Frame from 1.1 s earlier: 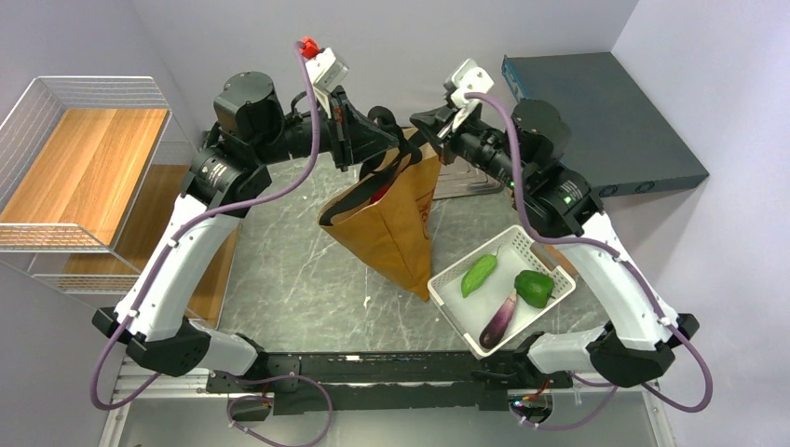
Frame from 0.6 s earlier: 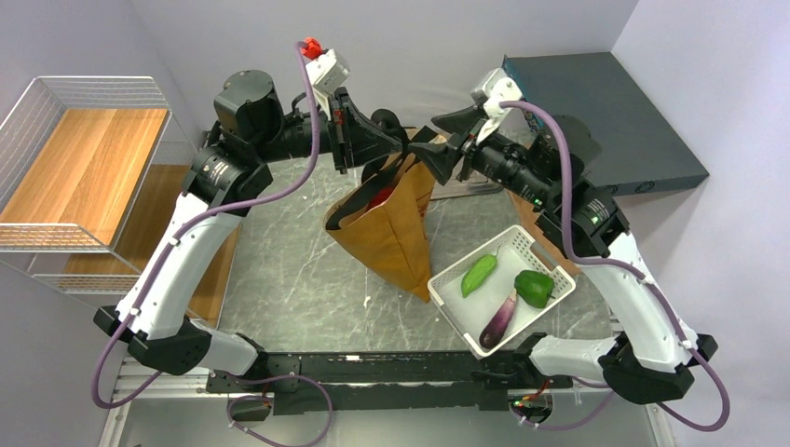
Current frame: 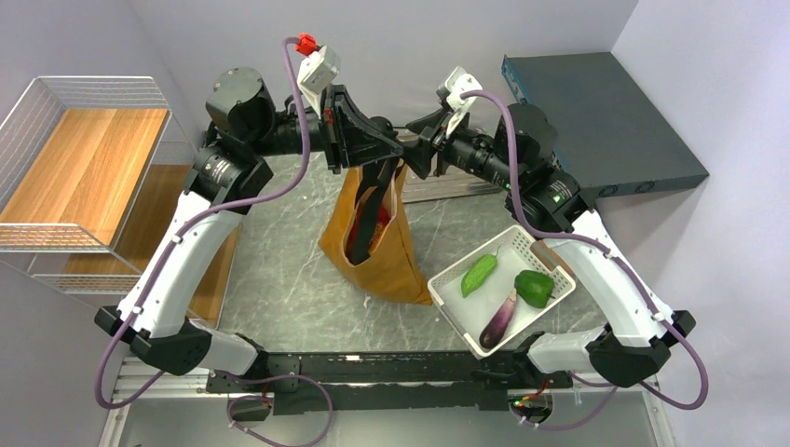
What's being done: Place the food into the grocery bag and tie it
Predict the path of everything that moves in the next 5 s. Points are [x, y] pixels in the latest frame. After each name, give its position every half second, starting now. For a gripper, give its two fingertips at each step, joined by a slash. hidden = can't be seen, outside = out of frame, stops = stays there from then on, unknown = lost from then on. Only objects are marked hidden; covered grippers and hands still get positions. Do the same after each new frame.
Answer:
brown grocery bag with black handles: [373, 240] [373, 236] [373, 235] [374, 233] [379, 229] [381, 229] [381, 231] [379, 231] [384, 228] [403, 216] [416, 209]
robot's left gripper: [403, 147]/[403, 147] [407, 133]/[407, 133] [408, 130]/[408, 130] [394, 135]/[394, 135] [340, 142]/[340, 142] [294, 179]/[294, 179] [283, 208]/[283, 208] [249, 225]/[267, 205] [246, 226]/[270, 199] [261, 218]/[278, 203] [260, 213]/[278, 202]
robot's right gripper: [390, 145]/[405, 126] [389, 147]/[405, 124] [386, 131]/[389, 127] [416, 129]/[417, 129] [453, 132]/[453, 132] [467, 145]/[467, 145] [462, 172]/[462, 172] [467, 155]/[485, 160] [464, 149]/[491, 150] [468, 143]/[496, 143] [472, 143]/[500, 145]

